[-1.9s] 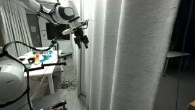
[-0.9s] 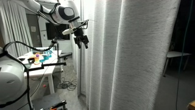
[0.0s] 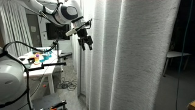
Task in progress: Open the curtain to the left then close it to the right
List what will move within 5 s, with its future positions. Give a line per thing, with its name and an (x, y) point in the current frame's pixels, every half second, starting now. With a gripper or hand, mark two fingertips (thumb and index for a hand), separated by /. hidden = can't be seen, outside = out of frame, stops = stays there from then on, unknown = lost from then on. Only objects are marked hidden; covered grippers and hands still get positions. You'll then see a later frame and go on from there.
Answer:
gripper: (91, 50)/(85, 50) (95, 50)/(89, 51) (95, 48)/(91, 50) (95, 48)/(91, 50) (106, 51)/(101, 52) (124, 50)/(117, 52) (147, 48)/(135, 52) (171, 49)/(153, 51) (174, 45)/(153, 45) (164, 46)/(146, 45) (159, 51)/(153, 50)

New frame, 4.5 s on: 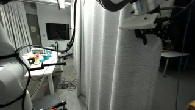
light grey curtain: (123, 53) (122, 53) (121, 53) (116, 53) (112, 54) (107, 53) (103, 53) (100, 54) (99, 55) (96, 55) (93, 55)
human hand: outside outside outside outside (24, 44)/(31, 46) (24, 45)/(28, 45) outside outside (24, 39)/(27, 41) outside outside
gripper: (164, 46)/(146, 44) (160, 51)/(152, 50) (158, 51)/(157, 51) (150, 49)/(149, 49) (138, 45)/(138, 45) (130, 41)/(130, 41) (124, 40)/(123, 40) (117, 40)/(117, 40) (111, 39)/(111, 39) (105, 39)/(105, 39) (100, 39)/(100, 39)

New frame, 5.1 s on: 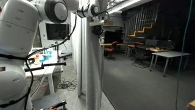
light grey curtain: (93, 55) (89, 54) (89, 54) (90, 55) (90, 55) (89, 55) (89, 55) (90, 55) (94, 54) (100, 54) (104, 54)
gripper: (99, 38)/(99, 38) (96, 39)/(96, 39) (96, 39)/(96, 39) (97, 39)/(97, 39) (98, 39)/(97, 39) (97, 39)/(97, 39) (97, 39)/(97, 39) (98, 39)/(98, 39) (107, 38)/(107, 38) (117, 36)/(117, 37) (128, 30)/(127, 30)

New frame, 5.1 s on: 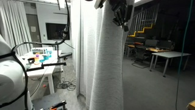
light grey curtain: (105, 54) (99, 54) (95, 54) (98, 54) (98, 53) (93, 53) (91, 53) (90, 54) (95, 54) (100, 55) (104, 55)
gripper: (127, 31)/(127, 31) (113, 42)/(113, 42) (107, 43)/(107, 43) (104, 49)/(99, 50) (98, 46)/(91, 48) (89, 45)/(83, 46) (78, 42)/(75, 44) (76, 44)/(73, 45) (81, 48)/(77, 47) stops

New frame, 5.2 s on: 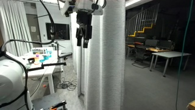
light grey curtain: (105, 55) (103, 55) (102, 55) (101, 55) (100, 55) (101, 55) (102, 55) (102, 55) (101, 55) stops
human hand: outside outside (10, 47)/(17, 49) (16, 47)/(23, 49) (22, 46)/(29, 49) (23, 46)/(30, 50) outside outside outside (20, 49)/(25, 51) outside
gripper: (85, 48)/(79, 47) (105, 47)/(95, 46) (119, 45)/(106, 44) (122, 44)/(109, 43) (124, 47)/(112, 46) (124, 50)/(114, 50) (123, 51)/(119, 51) (119, 49)/(118, 49) (119, 47)/(110, 47) (119, 44)/(107, 44) (116, 44)/(108, 44)

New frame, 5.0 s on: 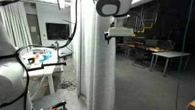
light grey curtain: (100, 55) (99, 55) (98, 55) (98, 55) (99, 55) (103, 53) (120, 52) (137, 51) (139, 53) (139, 54) (139, 55)
gripper: (116, 44)/(108, 44) (113, 45)/(112, 45) (111, 44)/(111, 45) (111, 42)/(111, 42) (106, 29)/(106, 29) (128, 5)/(127, 5) outside outside stops

